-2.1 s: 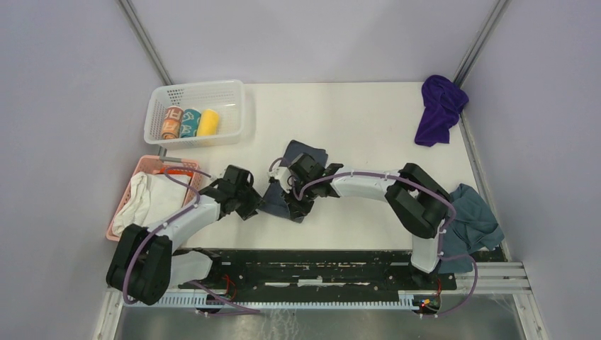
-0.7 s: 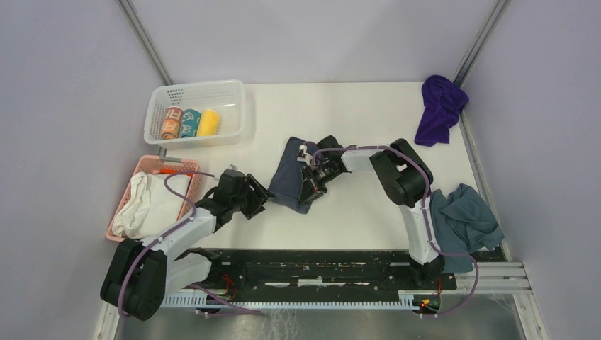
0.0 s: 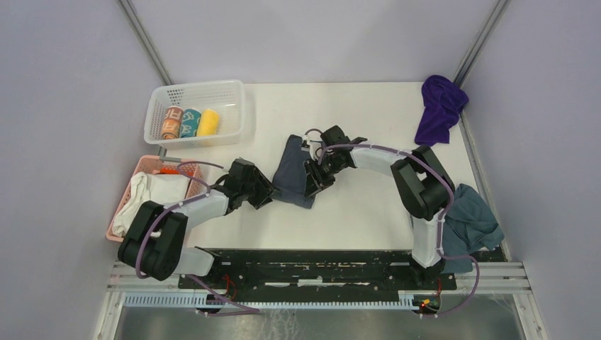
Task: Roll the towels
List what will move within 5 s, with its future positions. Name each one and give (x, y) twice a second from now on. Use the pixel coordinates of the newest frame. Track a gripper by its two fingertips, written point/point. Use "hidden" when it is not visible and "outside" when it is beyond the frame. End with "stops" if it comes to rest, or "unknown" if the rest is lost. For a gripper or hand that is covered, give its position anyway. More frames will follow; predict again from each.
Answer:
robot's left gripper: (271, 199)/(279, 190) (274, 195)/(282, 187) (274, 194)/(283, 186) (276, 191)/(285, 183) (257, 202)/(272, 191) (257, 209)/(272, 196) (265, 201)/(277, 189) (269, 199)/(277, 191) (271, 195)/(279, 187) stops
robot's right gripper: (305, 196)/(309, 195) (296, 205)/(302, 193) (303, 207)/(310, 194) (308, 202)/(311, 196) (299, 216)/(299, 216) (299, 213)/(300, 213) (298, 212)/(299, 212) (299, 209)/(302, 208) (301, 205)/(308, 195) (297, 211)/(302, 198) (299, 205)/(302, 198)

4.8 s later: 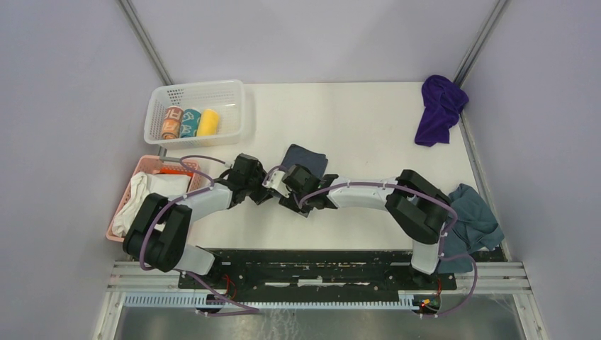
dark blue-grey towel: (300, 178) (294, 183) (291, 187) (293, 184) (294, 182) (295, 182) (295, 180) (294, 180) (285, 190) stops
robot's left gripper: (271, 195)/(279, 187) (262, 197)/(275, 185) (252, 203)/(267, 188) (261, 204)/(273, 193) (264, 198)/(275, 188) (265, 196)/(275, 186) (266, 194)/(276, 184) (266, 192)/(278, 181) (254, 202)/(269, 188) (255, 209)/(268, 195) (259, 202)/(271, 189)
robot's right gripper: (298, 209)/(303, 197) (296, 209)/(297, 205) (291, 211)/(293, 210) (292, 210)/(293, 210) (299, 204)/(306, 197) (291, 212)/(296, 198) (295, 210)/(300, 196) (298, 201)/(300, 195) (290, 211)/(291, 209) (288, 213)/(290, 212) (294, 207)/(301, 200)

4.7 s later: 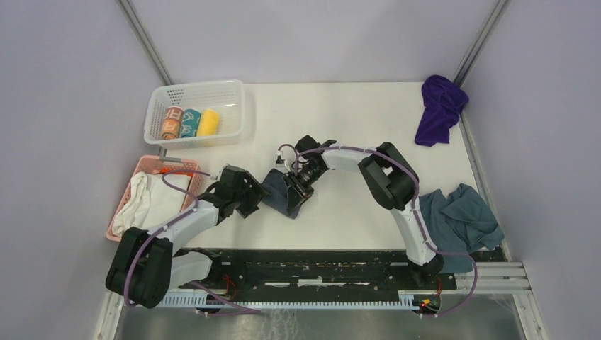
robot's left gripper: (257, 206)/(269, 193) (260, 200)/(272, 188) (261, 199)/(272, 186) (264, 191)/(275, 179) (253, 194)/(266, 178) (253, 207)/(265, 190) (262, 203)/(273, 188) (271, 205)/(281, 191) (275, 202)/(283, 190) (277, 196)/(282, 189) (274, 191)/(280, 185)
robot's right gripper: (288, 212)/(291, 211) (295, 201)/(303, 191) (287, 208)/(293, 194) (290, 205)/(294, 194) (289, 206)/(291, 201) (286, 208)/(288, 206) (285, 209)/(288, 209) (283, 209)/(286, 211) (282, 209)/(285, 211) (281, 206)/(287, 209) (293, 202)/(302, 201)

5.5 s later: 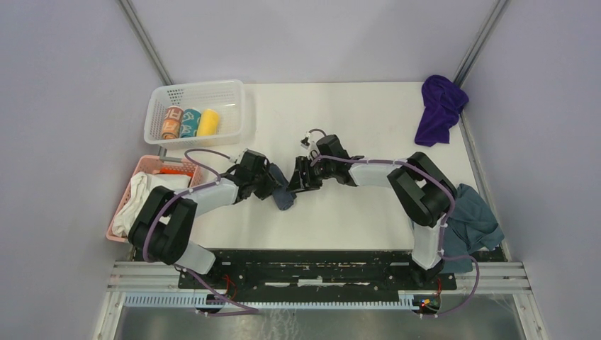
dark blue-grey towel: (281, 187) (280, 187) (280, 187) (281, 185) (284, 183) (285, 180) (262, 140) (236, 107) (224, 113) (217, 122) (216, 126)
robot's left gripper: (274, 190)/(280, 185) (274, 191)/(283, 183) (271, 192)/(282, 181) (276, 190)/(286, 180) (282, 186)/(288, 181) (281, 182)/(288, 178) (261, 147)/(267, 143) (228, 99)/(233, 94) (225, 122)/(230, 117) (212, 128)/(219, 124) (214, 133)/(221, 131)
robot's right gripper: (287, 191)/(294, 191) (288, 195)/(289, 195) (290, 196)/(290, 196) (290, 195)/(291, 196) (291, 195)/(292, 196) (299, 190)/(306, 191) (329, 188)/(345, 181) (339, 186)/(361, 176) stops

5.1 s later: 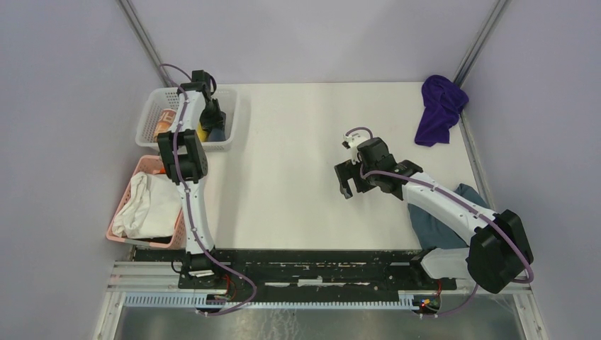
purple towel: (440, 110) (440, 110) (440, 110) (440, 110) (440, 110) (438, 111) (392, 142) (352, 167) stops
robot's left gripper: (214, 133)/(221, 131) (210, 131)/(223, 127) (205, 135)/(225, 129) (206, 147)/(232, 141) (215, 155)/(242, 151) (218, 155)/(245, 151) (229, 155)/(255, 153) (257, 166)/(278, 166) (296, 193)/(313, 199) (315, 202)/(325, 208) (313, 203)/(322, 209)
robot's right gripper: (342, 189)/(363, 179) (344, 187)/(366, 177) (353, 163)/(378, 154) (383, 137)/(409, 138) (415, 126)/(432, 133) (414, 138)/(414, 138) (329, 172)/(329, 172) (315, 170)/(326, 168) (360, 174)/(376, 176) (371, 177)/(387, 180) (372, 176)/(388, 179)

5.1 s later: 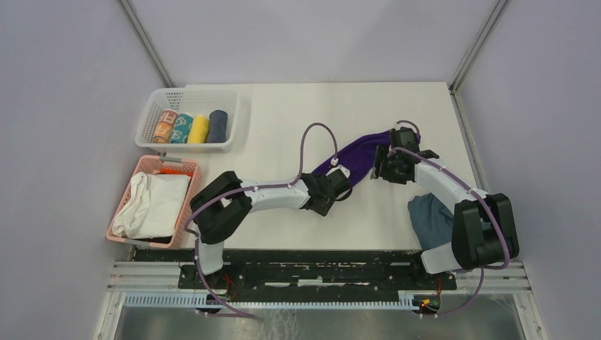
purple towel: (351, 166) (351, 165) (348, 166) (347, 166) (345, 167) (336, 164) (350, 142) (338, 172) (339, 168) (336, 147) (334, 152)
robot's left gripper: (314, 203)/(322, 208) (312, 204)/(312, 204) (298, 190)/(298, 190) (291, 191)/(291, 191) (288, 188)/(288, 188) (266, 153)/(266, 153) (239, 134)/(239, 134) (231, 150)/(231, 150) (258, 145)/(258, 145) (256, 121)/(256, 121) (253, 137)/(253, 137)
robot's right gripper: (372, 176)/(388, 179) (374, 170)/(390, 174) (400, 157)/(414, 164) (406, 155)/(414, 161) (408, 156)/(409, 156) (429, 130)/(429, 130) (461, 114)/(461, 114) (453, 119)/(453, 119) (421, 125)/(421, 125) (415, 107)/(415, 107) (415, 123)/(415, 123)

